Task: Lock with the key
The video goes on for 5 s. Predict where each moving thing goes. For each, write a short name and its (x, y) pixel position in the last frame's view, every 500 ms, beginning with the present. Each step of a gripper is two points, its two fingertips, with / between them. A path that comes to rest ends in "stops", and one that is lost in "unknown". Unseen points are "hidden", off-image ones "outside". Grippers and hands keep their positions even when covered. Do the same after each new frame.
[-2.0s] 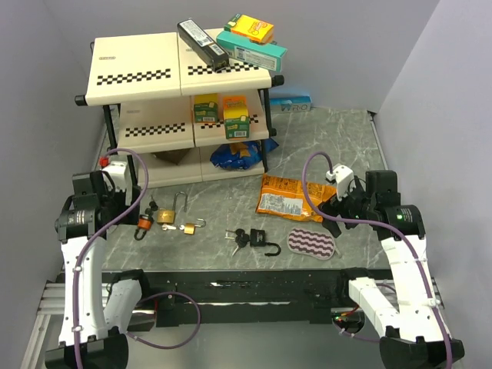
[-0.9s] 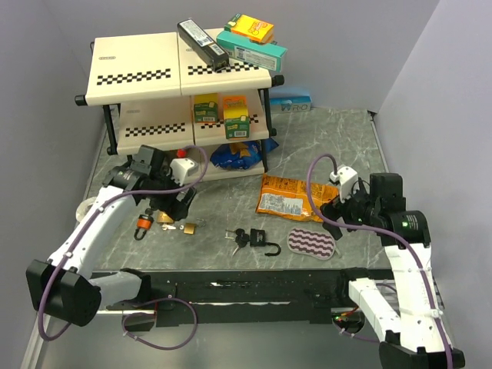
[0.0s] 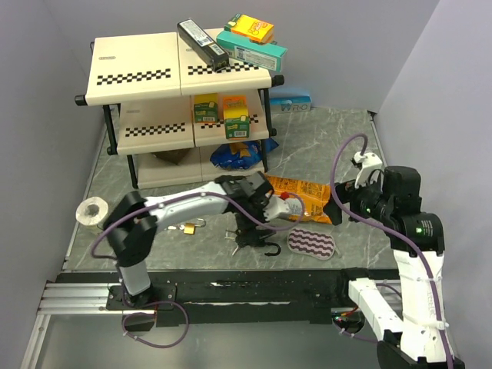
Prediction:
black padlock: (263, 241) (263, 241) (262, 240) (263, 220) (260, 160) (263, 132) (266, 130) (267, 129) (267, 128) (266, 130) (267, 151)
bunch of black-headed keys: (238, 240) (238, 240) (238, 239) (238, 230) (250, 189) (264, 169) (267, 167) (269, 166) (270, 168) (272, 169) (285, 184)
robot's left gripper: (249, 222)/(254, 245) (256, 228)/(261, 251) (258, 231)/(261, 245) (254, 216)/(262, 228) (256, 161)/(270, 165) (255, 139)/(268, 133) (259, 141)/(270, 134) (263, 138)/(273, 131) (262, 138)/(272, 130) (261, 139)/(270, 131) (227, 135)/(239, 136)
robot's right gripper: (324, 207)/(351, 199) (327, 199)/(354, 192) (327, 199)/(354, 192) (327, 190)/(355, 187) (317, 193)/(341, 189) (300, 181)/(317, 171) (274, 162)/(293, 151) (263, 147)/(281, 137) (260, 144)/(275, 136) (262, 143)/(269, 139) (269, 164)/(276, 158)

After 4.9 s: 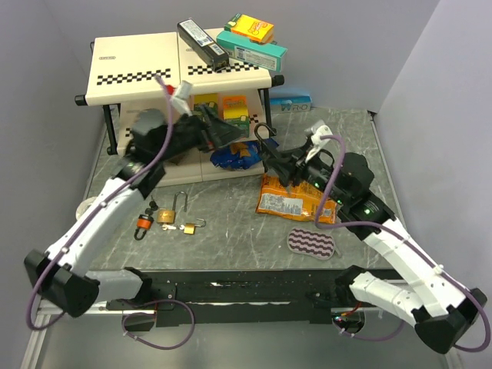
black padlock: (268, 144) (259, 186) (257, 202) (256, 208) (257, 207) (259, 201) (259, 202) (258, 200) (258, 198) stops
bunch of black-headed keys: (284, 179) (286, 209) (280, 218) (277, 223) (282, 220) (281, 211) (283, 216) hidden hidden (286, 214) hidden
robot's left gripper: (234, 135)/(247, 132) (210, 155)/(220, 190) (236, 179)/(238, 205) (240, 189)/(240, 198) (245, 201)/(245, 202) (247, 203)/(247, 204) (243, 203)/(243, 204) (243, 202)/(243, 203) (244, 199)/(244, 200) stops
robot's right gripper: (268, 159)/(275, 153) (266, 195)/(268, 189) (264, 208)/(263, 204) (265, 210)/(263, 206) (266, 209)/(264, 203) (268, 211)/(266, 191) (268, 214)/(267, 188) (262, 214)/(260, 199) (259, 214)/(257, 199) (257, 211)/(255, 198) (256, 208)/(255, 199)

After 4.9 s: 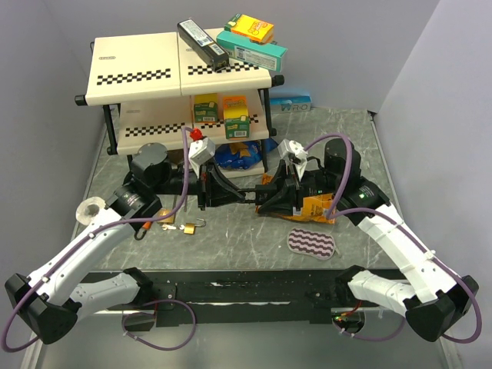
black padlock: (258, 194) (258, 195) (258, 195) (258, 195) (258, 197) (260, 200) (262, 202) (261, 202) (257, 196) (250, 190) (247, 194)
robot's left gripper: (245, 197)/(245, 197) (244, 190)/(244, 203) (239, 195)/(239, 207) (243, 202)/(243, 204) (245, 205)/(245, 207) (249, 208)/(249, 210) (252, 215)/(252, 216) (257, 211)/(257, 213) (253, 208)/(253, 209) (241, 195)/(241, 196) (239, 202)/(239, 204)
robot's right gripper: (257, 210)/(255, 199) (256, 208)/(255, 199) (256, 208)/(255, 200) (256, 208)/(255, 200) (256, 211)/(255, 202) (256, 214)/(254, 205) (258, 220)/(255, 212) (255, 217)/(253, 209) (254, 216)/(253, 208) (263, 209)/(265, 190) (265, 208)/(265, 193)

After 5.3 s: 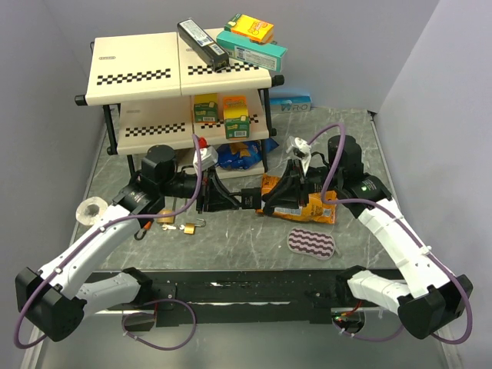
black padlock: (247, 198) (245, 200) (241, 196) (237, 197) (234, 199) (235, 199) (236, 199) (238, 202) stops
bunch of black-headed keys: (268, 206) (288, 197) (319, 178) (356, 148) (364, 138) (359, 136) (348, 137) (341, 139) stops
robot's left gripper: (239, 204)/(239, 206) (238, 205)/(238, 206) (233, 202)/(233, 203) (229, 202)/(230, 203) (227, 204)/(227, 206) (227, 205)/(228, 206) (229, 204)/(230, 206) (232, 208)/(232, 209) stops
robot's right gripper: (265, 202)/(264, 198) (275, 200)/(275, 200) (322, 169)/(322, 169) (362, 142)/(362, 142) (365, 131)/(365, 131) (360, 130)/(360, 130) (347, 132)/(361, 128) (321, 150)/(338, 130) (264, 230)/(265, 198) (246, 220)/(247, 192) (241, 214)/(241, 193)

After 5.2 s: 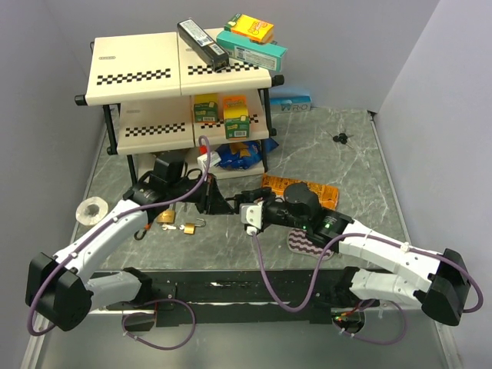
black padlock: (241, 204) hidden hidden hidden (320, 141) stops
robot's left gripper: (233, 211)/(234, 211) (218, 198)/(228, 210) (210, 192)/(222, 208) (202, 189)/(217, 206) (199, 188)/(215, 203) (197, 191)/(213, 206) (193, 195)/(206, 213) (179, 213)/(186, 237) (181, 214)/(183, 237) (190, 221)/(190, 240) (191, 226)/(191, 234)
robot's right gripper: (240, 213)/(241, 193) (275, 199)/(282, 181) (326, 165)/(341, 161) (325, 137)/(339, 136) (316, 138)/(329, 137) (312, 139)/(327, 139) (314, 130)/(334, 129) (310, 163)/(330, 153) (311, 173)/(332, 164) (311, 174)/(332, 166) (311, 177)/(333, 169)

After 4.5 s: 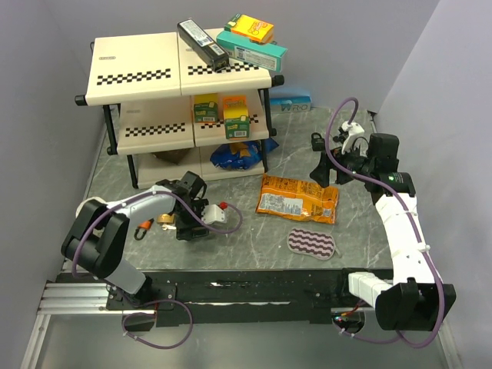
small brass padlock: hidden hidden (234, 178) (240, 157) (242, 156) (243, 153) (245, 150) hidden (258, 152) (263, 189) (259, 213)
robot's left gripper: (190, 220)/(190, 239) (191, 226)/(191, 234) (229, 188)/(234, 194) (239, 162)/(245, 159) (240, 159)/(246, 155) (240, 156)/(245, 151) (240, 152)/(246, 148) (239, 149)/(244, 144) (222, 153)/(238, 148) (218, 170)/(227, 195) (246, 200)/(246, 219)
robot's right gripper: (311, 174)/(332, 166) (311, 177)/(333, 169) (305, 181)/(324, 173) (280, 188)/(297, 173) (252, 175)/(268, 163) (245, 159)/(259, 149) (238, 157)/(251, 148) (240, 147)/(240, 147) (255, 153)/(256, 152) (266, 194)/(266, 192) (265, 214)/(265, 212)

